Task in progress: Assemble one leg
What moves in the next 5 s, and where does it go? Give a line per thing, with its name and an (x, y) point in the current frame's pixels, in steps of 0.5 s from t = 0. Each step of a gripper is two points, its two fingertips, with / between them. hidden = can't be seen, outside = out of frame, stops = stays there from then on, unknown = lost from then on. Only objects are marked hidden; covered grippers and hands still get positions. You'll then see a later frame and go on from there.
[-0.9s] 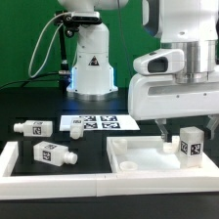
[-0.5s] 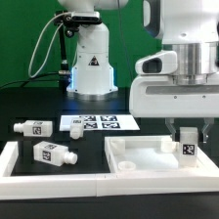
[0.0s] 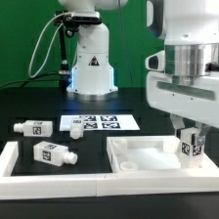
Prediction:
gripper: (184, 140)/(196, 144) (183, 138)/(198, 146) (182, 139)/outside (179, 142)/(214, 140) (187, 142)/(203, 141) (187, 138)/(201, 143) (184, 138)/(202, 145) (180, 140)/(217, 144) (176, 144)/(212, 144) (187, 145)/(204, 145) (181, 145)/(197, 147)

